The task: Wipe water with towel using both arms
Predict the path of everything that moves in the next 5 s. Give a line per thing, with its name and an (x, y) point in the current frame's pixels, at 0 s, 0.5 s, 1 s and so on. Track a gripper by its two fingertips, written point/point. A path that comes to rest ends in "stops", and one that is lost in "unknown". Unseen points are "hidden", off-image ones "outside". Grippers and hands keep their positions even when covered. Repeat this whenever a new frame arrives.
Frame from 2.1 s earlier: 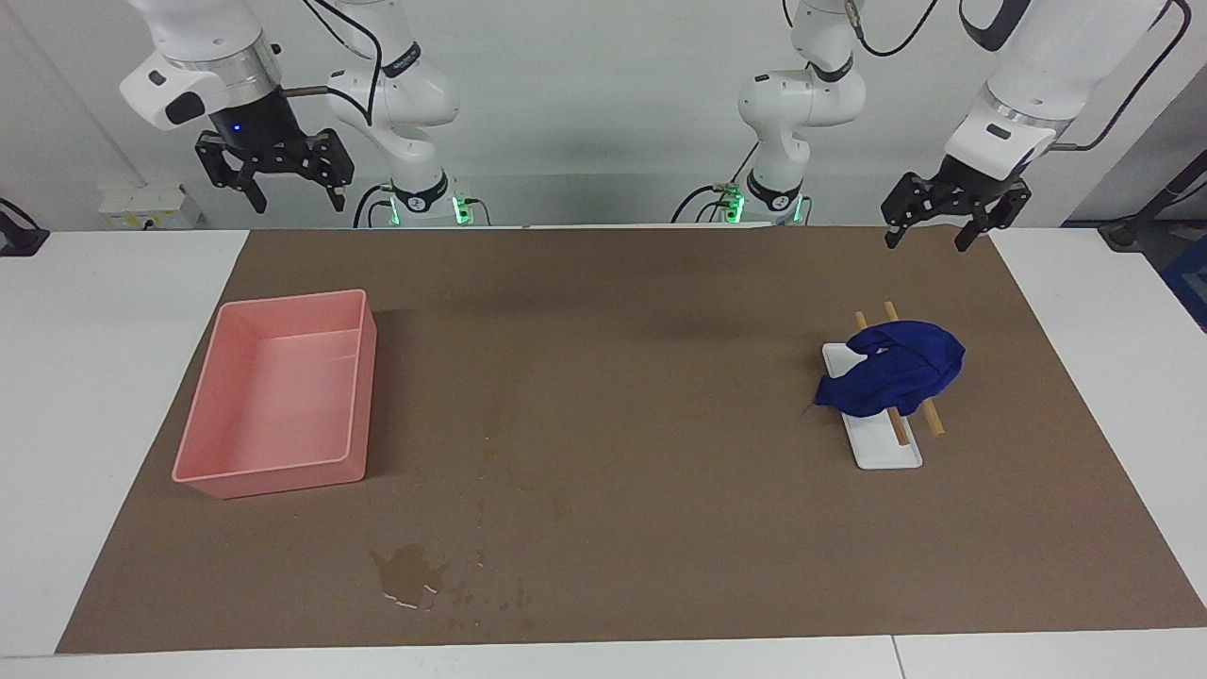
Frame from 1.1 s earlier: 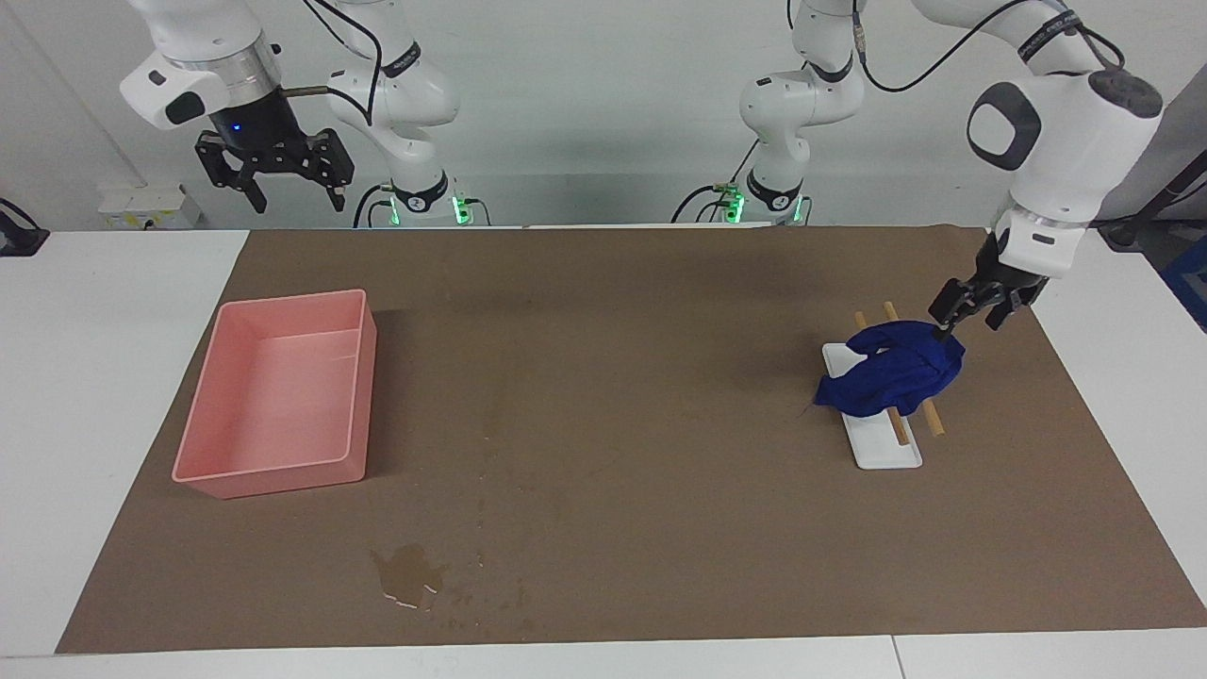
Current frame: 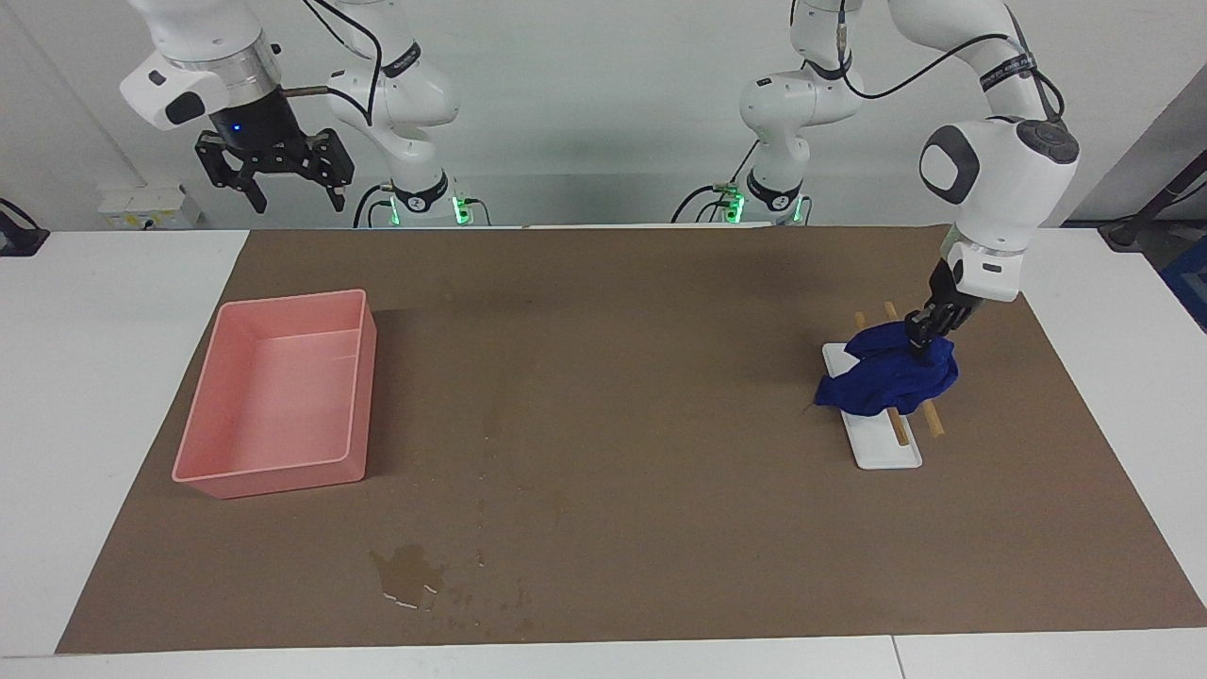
blue towel: (890, 368) (889, 371) (783, 349) (665, 317) (623, 303) (605, 294) (579, 285) (578, 283) (570, 277) (546, 282) (523, 294)
robot's left gripper: (918, 354)/(928, 350) (918, 355)/(919, 351) (807, 321)/(804, 315) (687, 288)/(684, 282) (645, 278)/(641, 272) (634, 273)/(630, 267) (590, 255)/(587, 250) (579, 250)/(577, 245) (576, 248)/(574, 242) (613, 267)/(608, 248) (774, 322)/(782, 303)
robot's right gripper: (264, 207)/(337, 206) (264, 207)/(337, 206) (264, 207)/(337, 206) (267, 216)/(340, 215) (356, 254)/(396, 264) (480, 267)/(480, 296) (570, 276)/(572, 312) (576, 284)/(580, 310) (577, 292)/(578, 296) (558, 288)/(561, 291) (521, 290)/(525, 291)

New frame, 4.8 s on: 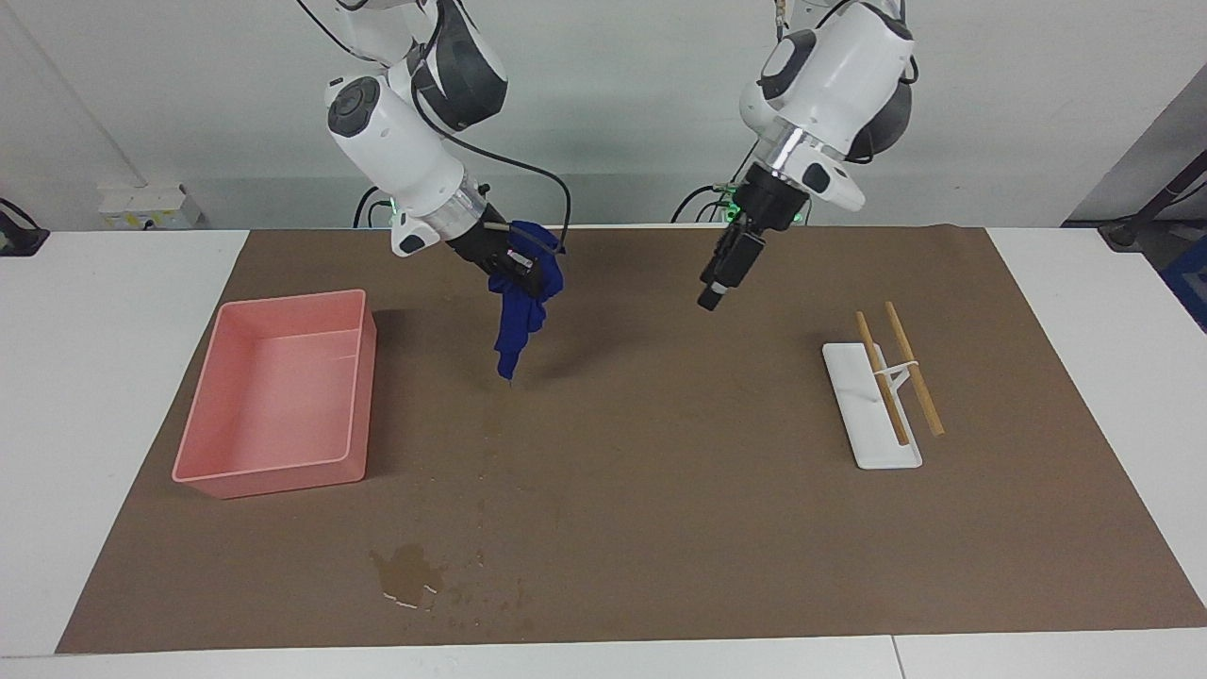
blue towel: (524, 292) (522, 296) (498, 320) (489, 342) (493, 357) (493, 378) (481, 432) (474, 470) (484, 475) (505, 463) (524, 431)
robot's left gripper: (705, 304)/(705, 283) (826, 320)/(861, 306) (865, 255)/(931, 250) (884, 250)/(950, 249) stops
robot's right gripper: (534, 293)/(538, 294) (532, 294)/(536, 294) (503, 331)/(507, 332) (496, 353)/(500, 354) (496, 370)/(500, 370) (498, 395)/(502, 395) (488, 455)/(493, 455) (478, 497)/(484, 497) (497, 501)/(497, 501) (519, 491)/(519, 491) (546, 453)/(546, 453)

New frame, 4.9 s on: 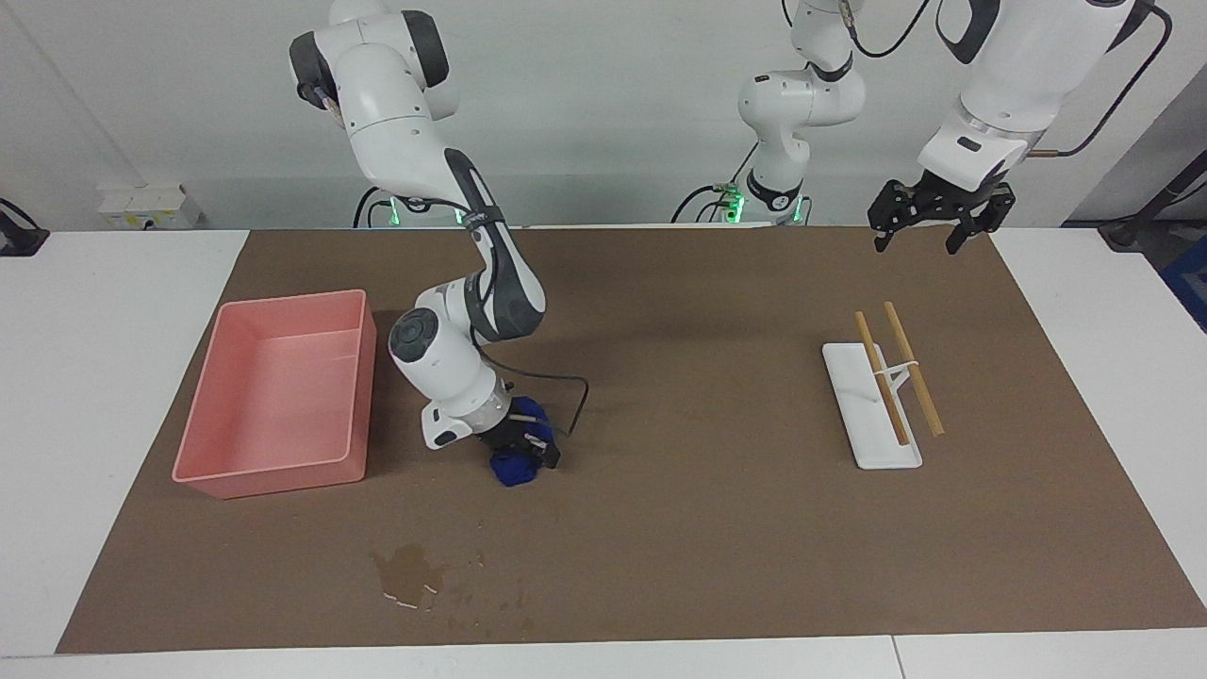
blue towel: (521, 443) (533, 400) (483, 374) (409, 346) (244, 314) (256, 351) (293, 380) (305, 392) stops
robot's right gripper: (537, 464)/(537, 464) (546, 420)/(546, 420) (507, 380)/(507, 380) (425, 334)/(425, 334) (250, 293)/(250, 293) (251, 320)/(254, 320) (211, 317)/(267, 315) (204, 276)/(282, 270) (233, 260)/(310, 256) (251, 233)/(326, 227) (281, 205)/(355, 197)

